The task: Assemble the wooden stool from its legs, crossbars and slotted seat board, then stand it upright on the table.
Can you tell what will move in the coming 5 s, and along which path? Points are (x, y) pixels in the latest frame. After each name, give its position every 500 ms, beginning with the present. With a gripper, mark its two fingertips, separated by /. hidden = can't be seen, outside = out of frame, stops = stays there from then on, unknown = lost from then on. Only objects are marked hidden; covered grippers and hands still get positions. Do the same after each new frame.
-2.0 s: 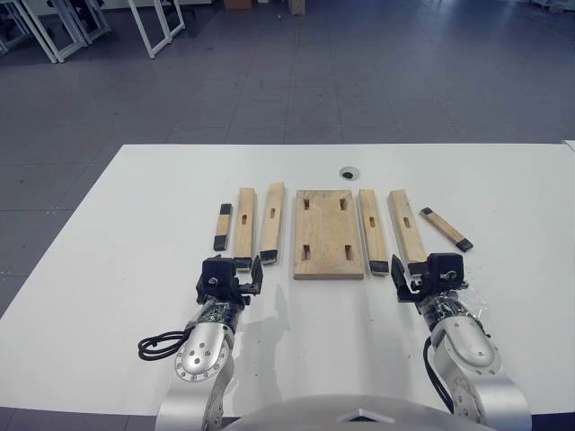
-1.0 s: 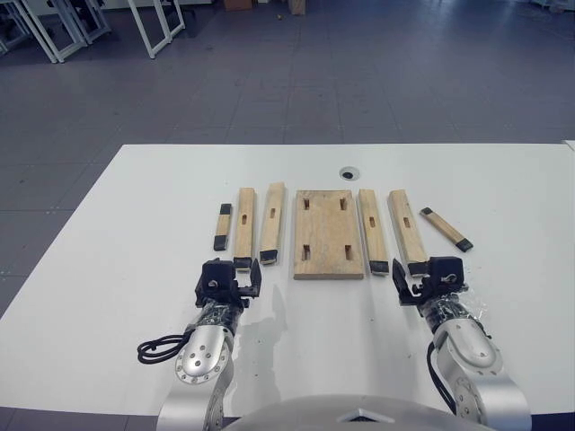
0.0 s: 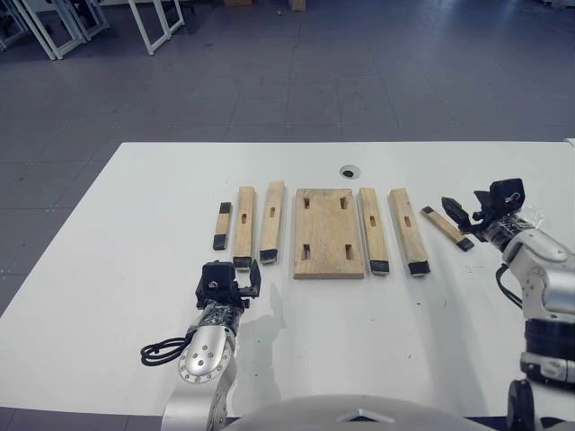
short wooden crossbar with black ends: (447, 229) (447, 229) (416, 224) (364, 216) (313, 208) (303, 208) (238, 183) (217, 184) (227, 196) (227, 209) (224, 227)
slotted wooden leg: (244, 228) (244, 228) (244, 228) (244, 228) (244, 228) (244, 228) (244, 228) (244, 228) (243, 227) (239, 238) (232, 258)
left gripper: (217, 260)/(255, 260) (217, 256)/(255, 255) (231, 236)/(266, 236) (255, 207)/(285, 207) (279, 177)/(304, 178) (293, 190)/(313, 190) (228, 170)/(245, 169) (209, 172)/(223, 172) (220, 183)/(233, 184) (220, 197)/(235, 198) (217, 217)/(236, 219)
right gripper: (442, 198)/(475, 191) (442, 228)/(464, 219) (413, 236)/(429, 226) (363, 230)/(378, 220) (314, 224)/(328, 214) (305, 225)/(319, 215) (325, 237)/(347, 223) (334, 243)/(360, 227) stops

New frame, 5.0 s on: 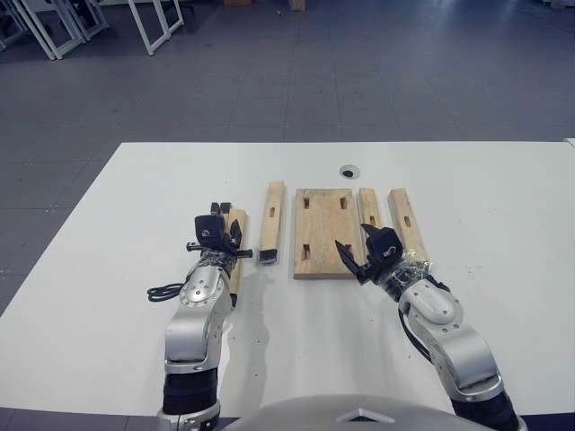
short wooden crossbar with black ends: (224, 227) (217, 228) (210, 228) (223, 228) (218, 229) (232, 174) (251, 105) (287, 109) (302, 133) (331, 132) (372, 103)
slotted wooden leg: (232, 258) (231, 258) (231, 258) (231, 259) (232, 259) (267, 198) (312, 123) (351, 132) (363, 162) (382, 167) (411, 135)
left gripper: (217, 217)/(236, 219) (201, 198)/(222, 197) (185, 178)/(207, 175) (150, 90)/(194, 90) (205, 252)/(232, 252) (251, 239)/(269, 237) (294, 182)/(305, 177) (319, 195)/(331, 194) (312, 217)/(328, 224) (282, 219)/(305, 237) (293, 230)/(305, 257)
right gripper: (335, 240)/(360, 224) (336, 240)/(361, 224) (336, 240)/(362, 225) (339, 245)/(366, 231) (340, 245)/(367, 230) (332, 207)/(349, 191) (320, 159)/(326, 143) (313, 153)/(316, 136) (326, 172)/(331, 163) (350, 170)/(354, 163) (377, 137)/(388, 134)

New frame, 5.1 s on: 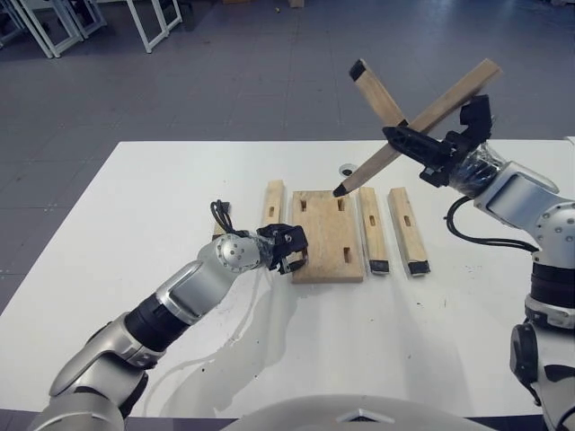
short wooden crossbar with black ends: (381, 96) (315, 192) (311, 202) (307, 213) (312, 205) (316, 196) stops
slotted wooden leg: (417, 127) (358, 209) (355, 211) (352, 213) (356, 206) (359, 199) stops
slotted wooden seat board: (325, 237) (268, 299) (285, 292) (302, 286) (301, 283) (300, 281) (298, 281) (298, 281) (297, 280) (297, 280) (303, 281)
left gripper: (297, 233)/(306, 261) (232, 281)/(229, 310) (250, 277)/(257, 306) (268, 272)/(286, 302) (270, 267)/(290, 296) (273, 262)/(294, 291) (235, 255)/(256, 279) (289, 263)/(314, 284) (287, 260)/(313, 281) (254, 242)/(283, 257) (223, 260)/(251, 276)
right gripper: (383, 129)/(395, 127) (329, 220)/(341, 210) (328, 227)/(338, 211) (327, 233)/(335, 212) (340, 234)/(350, 209) (353, 234)/(365, 207) (394, 202)/(426, 195) (358, 37)/(396, 45) (352, 91)/(386, 98) (427, 163)/(463, 167) (406, 245)/(431, 243)

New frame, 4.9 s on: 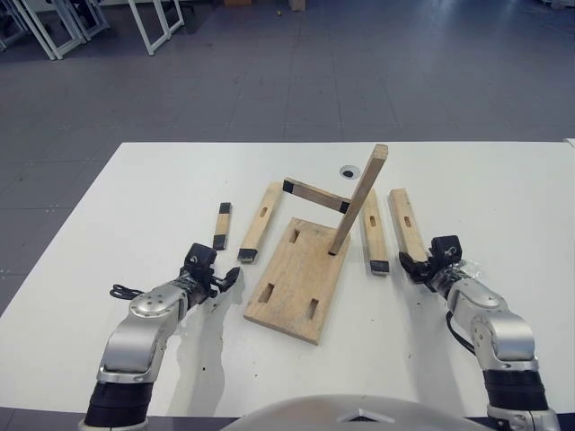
short wooden crossbar with black ends: (316, 196) (312, 198) (312, 198) (312, 198) (312, 198) (312, 198) (315, 206) (315, 207) (316, 207) (318, 206) (323, 206)
slotted wooden leg: (358, 199) (354, 188) (354, 188) (354, 188) (354, 188) (354, 188) (352, 188) (351, 188) (353, 189) (357, 188) (362, 188)
slotted wooden leg: (408, 232) (431, 195) (356, 95) (256, 161) (246, 178) (236, 196) (245, 208) (256, 220) (269, 218) (280, 213) (282, 211)
slotted wooden seat board: (297, 280) (327, 285) (327, 285) (327, 285) (327, 285) (327, 285) (342, 287) stops
left gripper: (211, 253)/(240, 268) (270, 287)/(294, 309) (282, 194)/(291, 206) (296, 162)/(293, 168) (282, 178)/(285, 187) (268, 194)/(277, 206) (272, 203)/(281, 217) (278, 215)/(288, 228) (288, 215)/(298, 229) (298, 212)/(308, 228) (300, 211)/(310, 228)
right gripper: (400, 252)/(426, 251) (429, 214)/(451, 210) (382, 146)/(400, 137) (326, 230)/(336, 212) (340, 263)/(354, 242) (354, 296)/(371, 273) (379, 296)/(392, 269) (384, 295)/(395, 267) (381, 295)/(393, 267) (370, 286)/(383, 259) (332, 237)/(345, 220)

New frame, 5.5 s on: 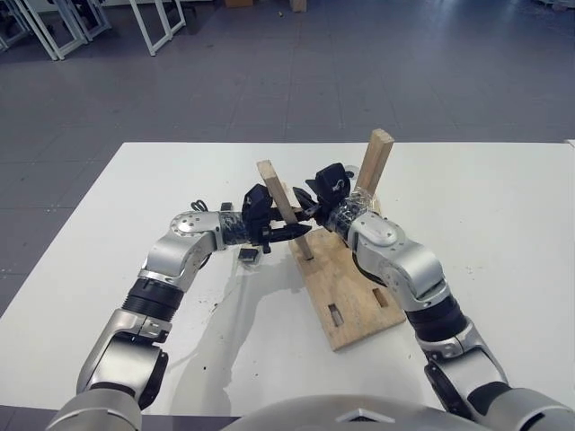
short wooden crossbar with black ends: (327, 206) (327, 206) (312, 204) (316, 200) (327, 201) (329, 201) (328, 201) (331, 208) (337, 210) stops
slotted wooden leg: (367, 188) (367, 188) (351, 185) (357, 182) (365, 183) (368, 184) (367, 183) (372, 191) (380, 196) stops
slotted wooden leg: (285, 210) (286, 210) (270, 208) (276, 204) (285, 205) (287, 205) (287, 204) (287, 206) stops
slotted wooden seat board: (344, 285) (344, 285) (332, 281) (337, 277) (344, 279) (345, 279) (346, 278) (344, 286) (345, 290) stops
left gripper: (302, 211)/(312, 227) (302, 211)/(313, 227) (288, 210)/(298, 224) (295, 206)/(304, 220) (302, 207)/(312, 222) (304, 207)/(314, 222) (304, 207)/(314, 222) (304, 207)/(314, 227) (304, 212)/(314, 235) (269, 200)/(279, 228) (246, 211)/(256, 230)
right gripper: (293, 188)/(306, 181) (372, 233)/(381, 224) (356, 194)/(367, 188) (298, 201)/(310, 195) (297, 122)/(311, 115) (304, 170)/(317, 162) (359, 177)/(371, 166) (390, 226)/(400, 216) (366, 296)/(371, 284) (387, 270)/(393, 259) (395, 269)/(402, 257)

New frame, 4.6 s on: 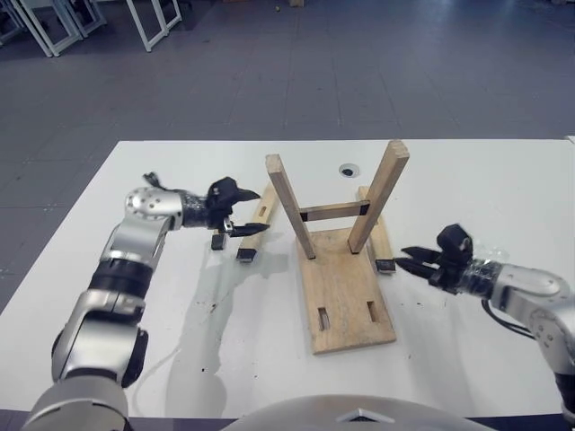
short wooden crossbar with black ends: (222, 226) (225, 225) (228, 224) (197, 185) (223, 170) (293, 178) (355, 167) (399, 141) (410, 160) (408, 168) (412, 188)
slotted wooden leg: (291, 207) (291, 207) (291, 207) (289, 199) (288, 196) stops
slotted wooden seat board: (344, 291) (344, 291) (344, 291) (328, 290) (320, 289) (320, 289) (320, 289) (319, 289) stops
left gripper: (261, 197)/(270, 226) (242, 215)/(253, 230) (224, 233)/(235, 234) (190, 201)/(201, 196) (212, 193)/(223, 189) (274, 207)/(284, 208) (314, 216)/(321, 222) (315, 218)/(319, 225) (291, 215)/(306, 218) (283, 215)/(300, 217) (281, 218)/(298, 219)
right gripper: (394, 260)/(401, 250) (395, 271)/(402, 259) (396, 281)/(403, 269) (376, 284)/(383, 271) (354, 237)/(359, 225) (333, 158)/(337, 147) (346, 94)/(350, 83) (401, 71)/(409, 61) (414, 111)/(426, 111) (412, 122)/(423, 122) (416, 148)/(428, 148)

